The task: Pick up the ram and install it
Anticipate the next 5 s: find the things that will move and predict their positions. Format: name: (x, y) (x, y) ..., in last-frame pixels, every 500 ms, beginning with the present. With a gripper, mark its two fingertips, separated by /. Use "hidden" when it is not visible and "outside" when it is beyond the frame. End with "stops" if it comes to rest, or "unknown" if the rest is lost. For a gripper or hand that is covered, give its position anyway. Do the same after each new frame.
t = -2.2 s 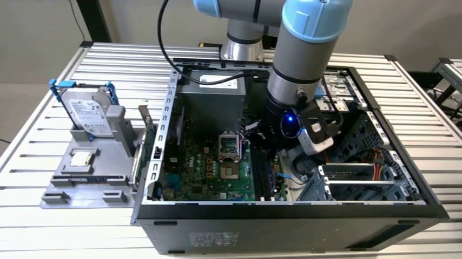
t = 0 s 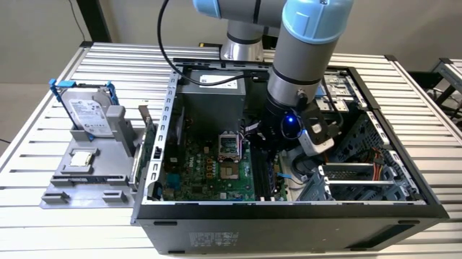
gripper: (269, 159)/(269, 159) (269, 159)/(269, 159) (269, 159)/(269, 159) (269, 159)/(269, 159) (269, 159)/(269, 159) (269, 160)/(269, 160) (268, 160)/(268, 160) (268, 161)/(268, 161) (268, 162)/(268, 162) (288, 158)/(249, 159) (290, 154)/(250, 154)

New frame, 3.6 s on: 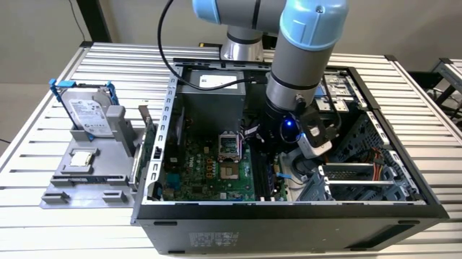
gripper: (268, 161)/(268, 161) (268, 162)/(268, 162) (288, 158)/(249, 159) (290, 153)/(251, 153) (293, 147)/(252, 147) (271, 151)/(271, 151) stops

